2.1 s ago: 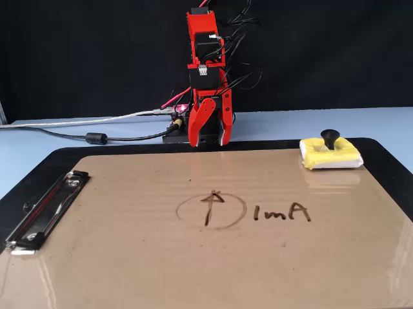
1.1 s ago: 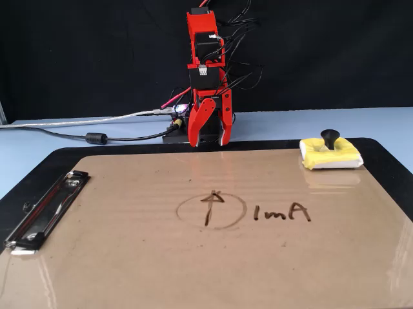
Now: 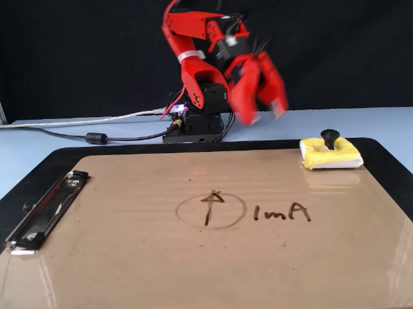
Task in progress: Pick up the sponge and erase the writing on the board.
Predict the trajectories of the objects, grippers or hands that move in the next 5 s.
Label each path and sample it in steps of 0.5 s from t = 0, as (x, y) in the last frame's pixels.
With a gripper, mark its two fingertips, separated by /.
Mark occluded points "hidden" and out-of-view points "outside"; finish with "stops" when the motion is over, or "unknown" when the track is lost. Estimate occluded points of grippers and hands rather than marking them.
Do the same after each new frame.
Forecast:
yellow and white sponge with black knob: (331, 153) (331, 153) (331, 153) (331, 153) (331, 153) (331, 153) (331, 153) (321, 154) (269, 160) (224, 185) (226, 208)
red robot gripper: (252, 124)/(279, 117) (318, 123)/(336, 110) (338, 135)/(354, 122) (333, 150)/(345, 138) (336, 152)/(348, 142) (337, 153)/(347, 144) (336, 152)/(343, 144) (325, 153)/(332, 146) (268, 159)/(282, 156) (218, 184)/(236, 185) (226, 212)/(240, 213)

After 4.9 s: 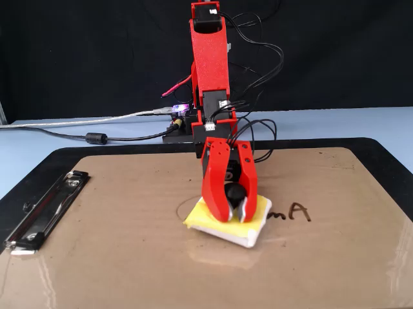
yellow and white sponge with black knob: (228, 216) (219, 176) (201, 188) (198, 211) (192, 197) (185, 184) (178, 185) (172, 190) (189, 199) (212, 209) (222, 209)
red robot gripper: (228, 220)/(243, 221) (218, 180)/(230, 180) (195, 191)/(208, 192) (190, 214)/(205, 216) (182, 201)/(197, 203) (174, 187)/(188, 189) (166, 187)/(179, 189) (157, 190)/(170, 192) (177, 200)/(190, 201) (203, 211)/(218, 212) (215, 212)/(230, 212)

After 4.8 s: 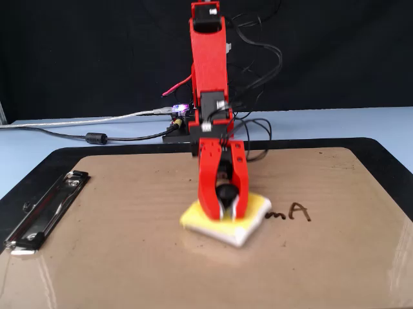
yellow and white sponge with black knob: (226, 215) (217, 201) (208, 186) (199, 172) (222, 175) (241, 183) (258, 193) (276, 203) (289, 203) (300, 201) (300, 196)
red robot gripper: (219, 218)/(234, 218) (209, 203)/(223, 204) (199, 189)/(212, 189) (189, 174)/(201, 175) (217, 176)/(229, 177) (239, 185)/(252, 184) (259, 194)/(274, 192) (280, 204)/(296, 201) (295, 206)/(310, 201) (308, 205)/(323, 200) (309, 201)/(323, 195)

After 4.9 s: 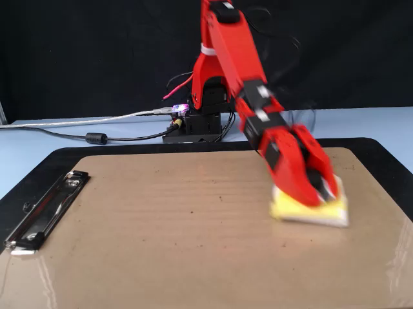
yellow and white sponge with black knob: (310, 200) (262, 181) (215, 162) (212, 169) (208, 185) (263, 166) (309, 158) (327, 158) (329, 158) stops
red robot gripper: (319, 205)/(334, 198) (266, 185)/(278, 182) (212, 165)/(223, 165) (206, 172)/(219, 173) (201, 189)/(214, 189) (266, 173)/(277, 169) (319, 164)/(329, 156) (341, 164)/(349, 156) (343, 159)/(353, 150) (342, 139)/(360, 123) (293, 111)/(321, 98)

